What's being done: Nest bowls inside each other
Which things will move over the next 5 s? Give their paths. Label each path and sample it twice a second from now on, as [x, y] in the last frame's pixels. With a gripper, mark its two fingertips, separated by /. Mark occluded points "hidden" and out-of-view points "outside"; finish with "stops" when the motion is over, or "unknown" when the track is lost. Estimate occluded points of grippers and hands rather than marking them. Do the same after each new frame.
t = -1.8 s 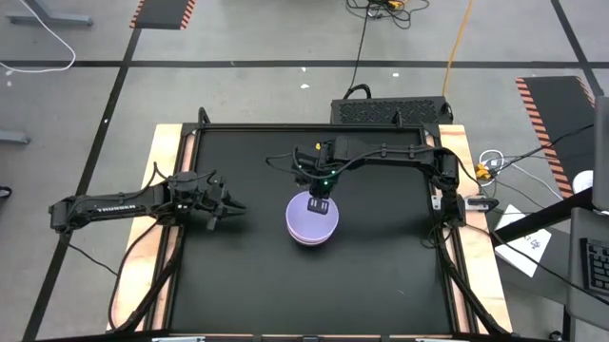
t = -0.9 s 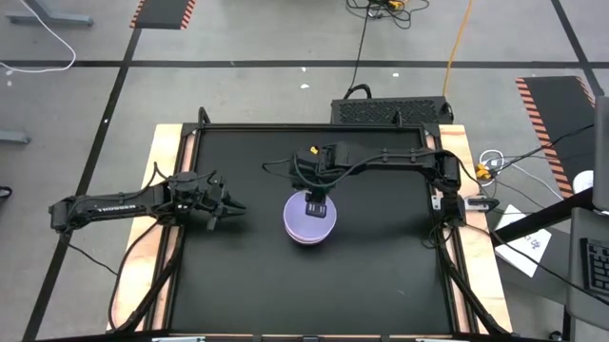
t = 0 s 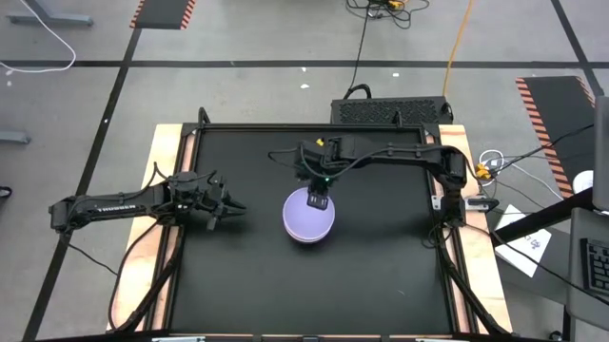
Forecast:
left gripper: [246, 208]/[245, 213] [246, 208]/[245, 213] [246, 208]/[245, 213] [246, 209]/[244, 215] [245, 212]/[242, 217] [243, 208]/[241, 214] [240, 200]/[239, 206] [237, 192]/[237, 199] [237, 194]/[237, 200] [243, 205]/[242, 210] [245, 210]/[243, 215]
right gripper: [316, 199]/[317, 194] [316, 199]/[318, 191] [313, 193]/[315, 185] [316, 189]/[316, 182] [323, 188]/[322, 183] [337, 191]/[335, 186] [354, 195]/[353, 191] [372, 200]/[372, 197] [379, 201]/[379, 199] stops

